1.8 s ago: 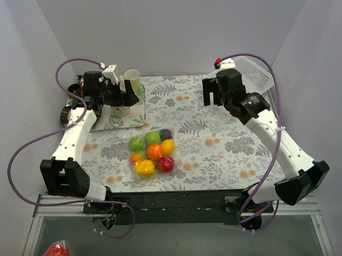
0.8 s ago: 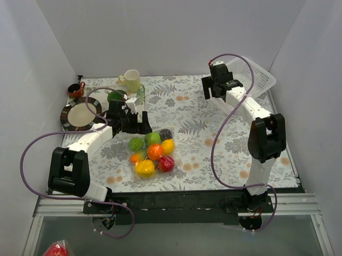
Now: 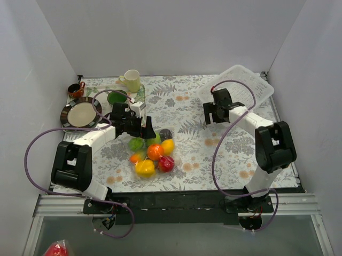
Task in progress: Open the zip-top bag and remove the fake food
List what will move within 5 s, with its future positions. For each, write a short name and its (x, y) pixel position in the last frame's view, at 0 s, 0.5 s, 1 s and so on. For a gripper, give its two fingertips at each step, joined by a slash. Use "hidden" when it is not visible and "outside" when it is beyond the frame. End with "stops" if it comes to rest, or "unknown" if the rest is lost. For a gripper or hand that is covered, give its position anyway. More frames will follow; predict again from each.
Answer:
clear zip-top bag of fake food: (152, 153) (152, 153) (153, 153) (153, 154) (152, 153) (154, 138) (152, 138) (146, 172) (146, 172) (145, 172) (148, 166)
white plastic basket: (236, 91) (226, 124) (225, 126) stops
fake green apple: (152, 139) (153, 140) (154, 140) (154, 141) (153, 140) (156, 127) (153, 129) (137, 162) (137, 162) (137, 161) (137, 157)
robot's left gripper: (143, 132)/(156, 135) (148, 132)/(160, 136) (154, 132)/(155, 132) (143, 128)/(155, 136) (152, 132)/(152, 132) (153, 117)/(154, 117) (152, 129)/(152, 130) (151, 140)/(151, 141) (129, 139)/(131, 141) (130, 142)/(135, 145) (127, 130)/(132, 131)
robot's right gripper: (209, 122)/(225, 119) (196, 157)/(212, 152) (197, 132)/(215, 128) (186, 132)/(203, 126) (188, 132)/(206, 126) (179, 129)/(197, 122) (164, 127)/(177, 114) (158, 132)/(165, 118) (161, 142)/(168, 133) (156, 159)/(161, 151) (155, 149)/(155, 149)

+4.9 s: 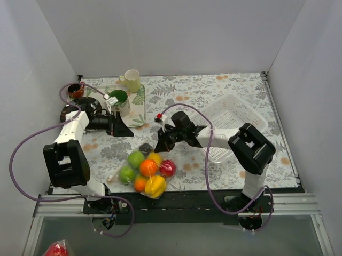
clear zip-top bag of fake food: (146, 169) (160, 150) (167, 145) (167, 149) (166, 145) (168, 144) (168, 142) (164, 138) (154, 139) (151, 144) (153, 146)
fake green apple: (136, 159) (149, 139) (155, 135) (153, 141) (152, 136) (153, 137) (154, 134) (152, 131) (151, 133) (153, 138) (156, 141)
robot's left gripper: (128, 133)/(134, 134) (125, 130)/(128, 130) (132, 132)/(133, 141) (136, 130)/(137, 141) (143, 132)/(143, 143) (146, 133)/(145, 146) (148, 136)/(148, 140) (141, 126)/(141, 127) (139, 124)/(139, 125) (142, 127)/(141, 128) (143, 130)/(143, 131)
robot's right gripper: (155, 150)/(155, 150) (160, 130)/(160, 130) (162, 135)/(162, 135) (165, 138)/(165, 138) (164, 136)/(164, 136) (163, 135)/(163, 135) (163, 134)/(163, 134) (166, 135)/(166, 135) (169, 144)/(174, 131) (157, 122)/(161, 109) (156, 131)/(156, 130)

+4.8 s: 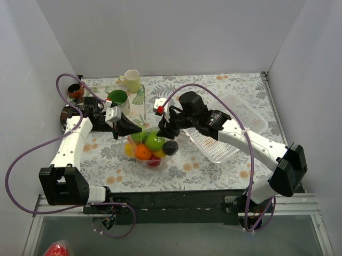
clear zip-top bag of fake food: (152, 147) (155, 144) (158, 142) (159, 145) (160, 144) (161, 145) (162, 147) (160, 144) (156, 144) (153, 147) (155, 151)
fake green apple: (155, 141) (157, 141) (159, 140) (161, 143) (162, 143) (164, 144) (165, 144) (164, 142) (163, 143) (161, 148) (160, 153)
robot's left gripper: (142, 129)/(142, 130) (144, 119)/(143, 140) (123, 109)/(128, 126) (135, 114)/(137, 133) (138, 117)/(139, 132) (138, 119)/(138, 124) (140, 120)/(140, 135) (141, 127)/(141, 128) (142, 124)/(142, 125) (146, 133)/(146, 134) (146, 134)/(146, 135)
robot's right gripper: (156, 134)/(158, 126) (156, 131)/(156, 131) (159, 129)/(159, 129) (158, 134)/(158, 134) (160, 134)/(160, 134) (162, 134)/(162, 134) (162, 134)/(162, 134) (162, 134)/(162, 134) (154, 125)/(156, 119) (142, 135)/(143, 126) (141, 138)/(144, 126)

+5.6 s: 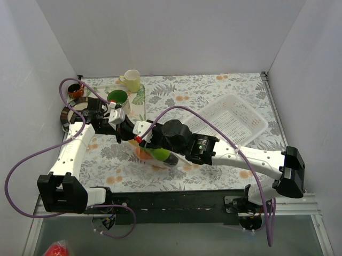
clear zip-top bag of fake food: (154, 151) (152, 148) (152, 148) (152, 149) (152, 149) (152, 149) (152, 149) (153, 149) (153, 148) (154, 146) (153, 143)
fake green apple: (161, 152) (162, 148) (163, 143) (162, 141) (162, 141) (162, 141) (163, 141) stops
robot's left gripper: (146, 134)/(146, 135) (146, 133)/(146, 134) (147, 135)/(147, 136) (147, 136)/(147, 137) (147, 136)/(147, 137) (147, 136)/(147, 137) (147, 136)/(147, 137) (147, 134)/(147, 135) (149, 130)/(148, 138) (150, 128)/(150, 129) (151, 124)/(151, 125)
robot's right gripper: (142, 135)/(145, 126) (145, 131)/(146, 128) (146, 124)/(149, 115) (148, 127)/(149, 119) (148, 130)/(147, 124) (147, 132)/(146, 127) (146, 130)/(146, 128) (148, 127)/(148, 125) (150, 127)/(150, 126) (149, 127)/(149, 126) (151, 129)/(151, 128)

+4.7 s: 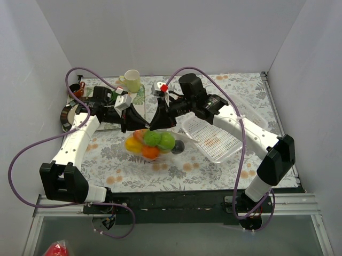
clear zip-top bag of fake food: (154, 143) (151, 143) (144, 138) (143, 138) (148, 135) (148, 141) (148, 147) (148, 149) (147, 149) (146, 150) (144, 152)
fake green apple: (166, 142) (164, 142) (159, 138) (157, 137) (159, 133) (160, 136) (161, 140) (162, 141) (162, 141) (161, 143) (159, 147)
robot's left gripper: (151, 125)/(151, 126) (150, 123)/(150, 124) (149, 119)/(149, 120) (146, 116)/(146, 116) (146, 116)/(146, 117) (146, 140)/(146, 141) (146, 140)/(146, 141) (146, 140)/(146, 141) (146, 138)/(146, 138) stops
robot's right gripper: (149, 129)/(149, 127) (159, 132)/(159, 131) (176, 139)/(176, 137) (183, 140)/(183, 139) (184, 139)/(189, 132) (177, 135)/(182, 128) (167, 135)/(171, 128) (165, 133)/(173, 124) (169, 132)/(172, 131) (163, 133)/(166, 131) (147, 143)/(158, 133)

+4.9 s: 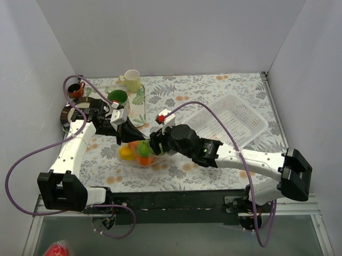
clear zip-top bag of fake food: (144, 151) (143, 156) (141, 158) (141, 159) (143, 160) (141, 160) (139, 160) (135, 162) (133, 161) (136, 162) (137, 162)
fake green apple: (159, 145) (157, 158) (156, 159) (157, 159) (159, 161) (157, 161) (154, 161) (149, 164) (154, 159) (193, 131) (209, 134)
robot's left gripper: (146, 137)/(146, 138) (146, 138)/(146, 143) (146, 138)/(146, 147) (132, 145)/(133, 150) (133, 150)/(133, 150) (133, 148)/(133, 148) (133, 148)/(133, 148) (137, 153)/(137, 154) (136, 146)/(136, 146) stops
robot's right gripper: (148, 142)/(159, 133) (151, 156)/(163, 144) (155, 166)/(166, 154) (160, 172)/(170, 158) (163, 167)/(174, 153) (165, 165)/(172, 156) (152, 170)/(161, 155) (149, 174)/(157, 159) (154, 168)/(161, 155) (186, 140)/(199, 131) (205, 130)/(223, 126)

